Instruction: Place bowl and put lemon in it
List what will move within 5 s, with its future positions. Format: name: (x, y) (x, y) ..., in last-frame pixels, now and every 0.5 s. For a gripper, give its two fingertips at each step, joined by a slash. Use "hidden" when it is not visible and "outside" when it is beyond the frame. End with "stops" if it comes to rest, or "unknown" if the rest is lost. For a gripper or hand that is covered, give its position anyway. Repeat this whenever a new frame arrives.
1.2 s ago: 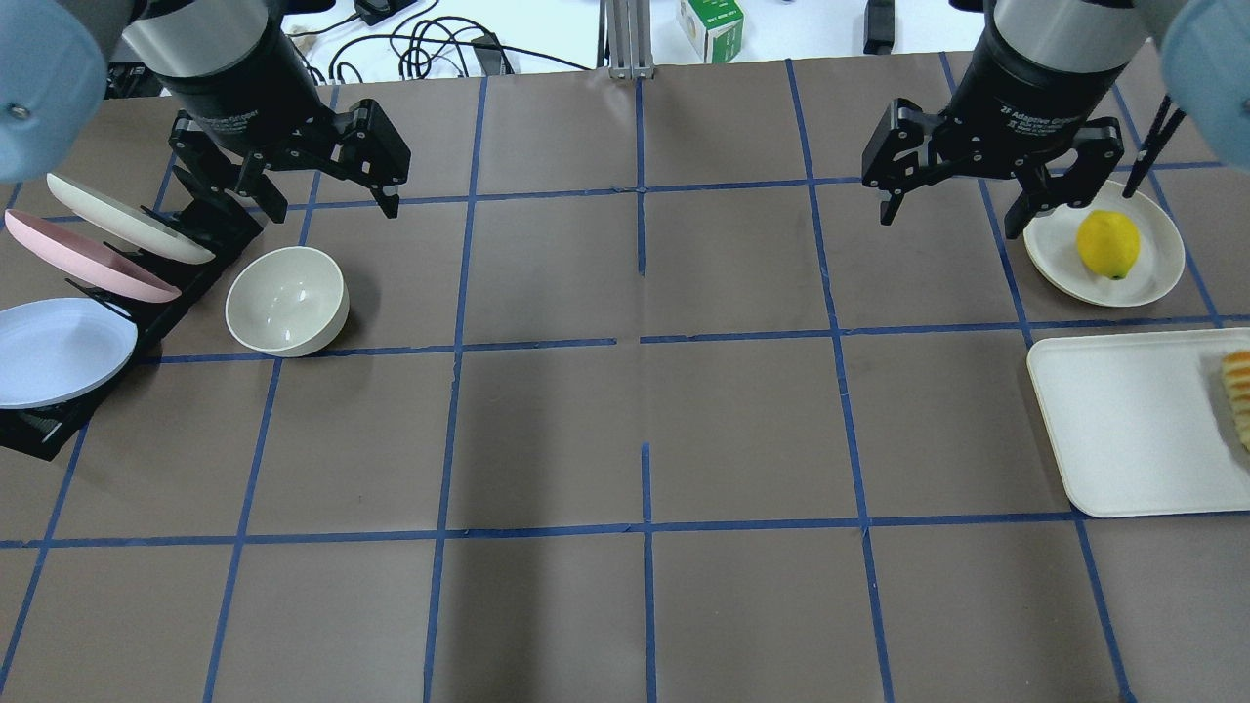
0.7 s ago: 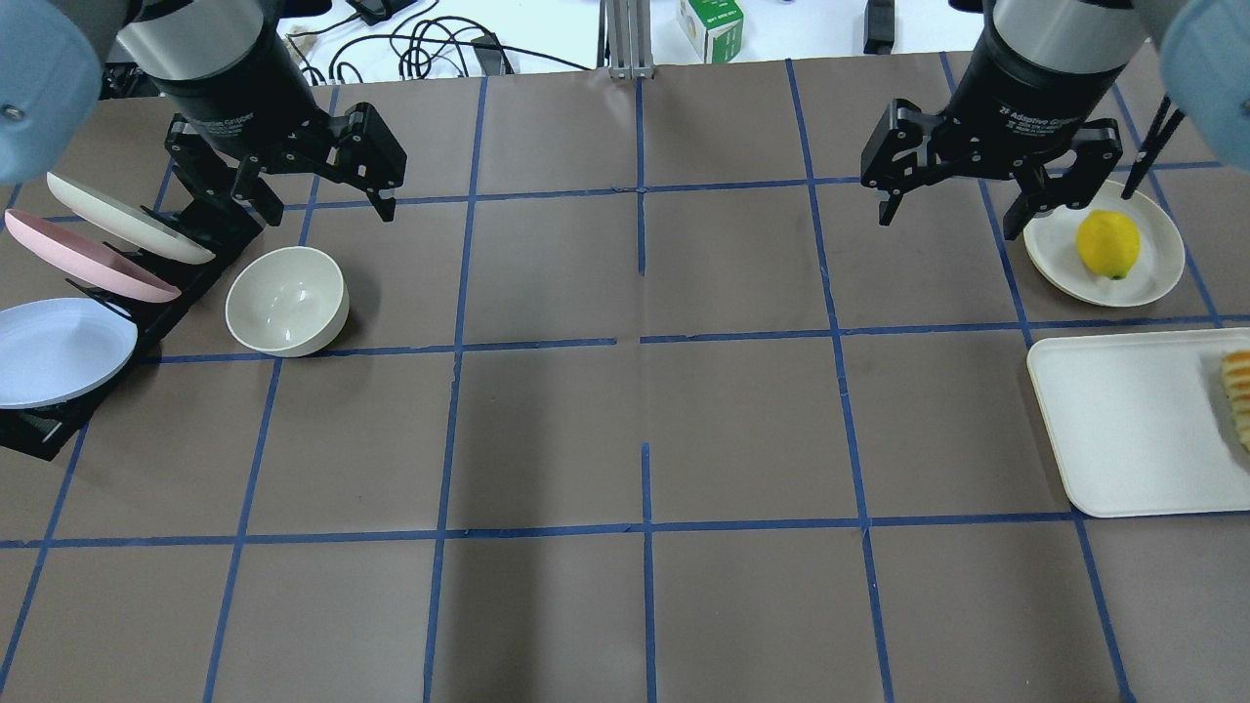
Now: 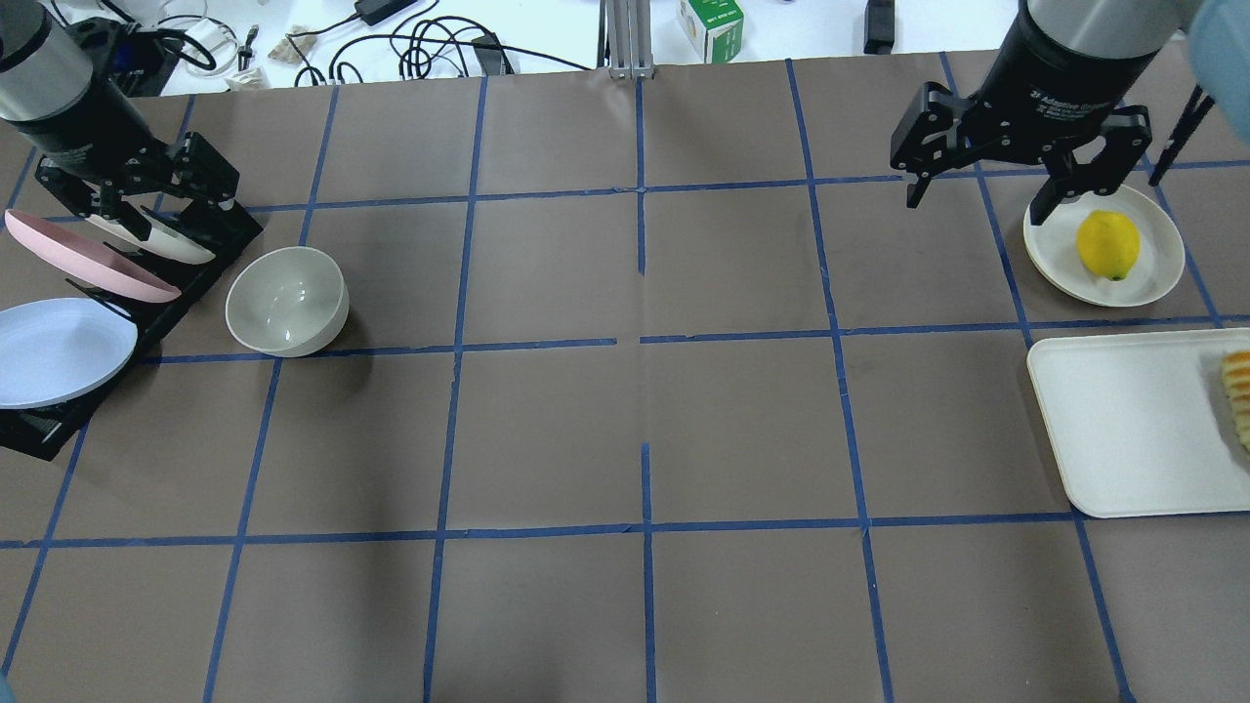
white bowl: (287, 303) (287, 303) (287, 303) (291, 301) (295, 299) (298, 294) (307, 277) (466, 261) (548, 277) (603, 302) (643, 320)
yellow lemon: (1107, 244) (1107, 244) (1107, 244) (1107, 244) (1107, 244) (1107, 244) (1107, 244) (1107, 244) (1097, 230) (1084, 212) (1041, 198)
robot's left gripper: (152, 234)/(235, 223) (163, 275)/(233, 268) (202, 302)/(267, 294) (225, 312)/(285, 304) (240, 318)/(285, 310) (259, 306)/(259, 306) (261, 290)/(261, 290) (420, 268)/(420, 268) (554, 280)/(554, 280) (586, 320)/(586, 320) (593, 321)/(593, 321)
robot's right gripper: (915, 201)/(1027, 217) (959, 200)/(1063, 221) (1011, 191)/(1107, 207) (1069, 197)/(1164, 206) (1112, 200)/(1198, 198) (1098, 216)/(1175, 211) (1079, 232)/(1152, 232) (1080, 237)/(1139, 237) (1110, 220)/(1161, 221) (1100, 200)/(1155, 201) (1019, 189)/(1077, 191)

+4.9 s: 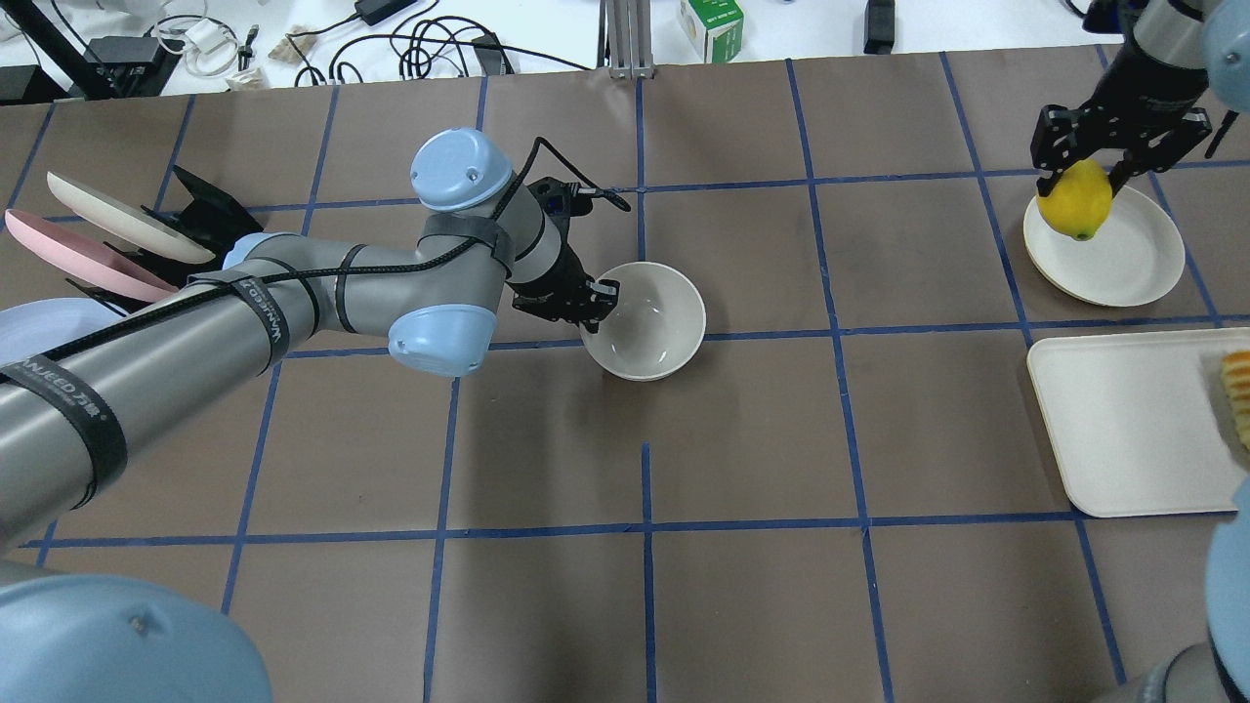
yellow lemon: (1074, 199) (955, 194) (821, 218) (752, 251) (702, 286) (652, 320) (635, 334) stops
robot's left gripper: (593, 323)/(593, 323) (585, 303)/(598, 303) (481, 265)/(550, 263) (395, 265)/(473, 263) (335, 254)/(425, 254) (314, 231)/(410, 229) stops
robot's right gripper: (1045, 191)/(1102, 193) (932, 187)/(990, 188) (789, 212)/(847, 217) (696, 238)/(750, 243) (640, 285)/(690, 289) (629, 314)/(677, 317) (612, 331)/(658, 334) (612, 332)/(659, 334) (609, 315)/(680, 319) (679, 256)/(757, 265) (828, 227)/(924, 237)

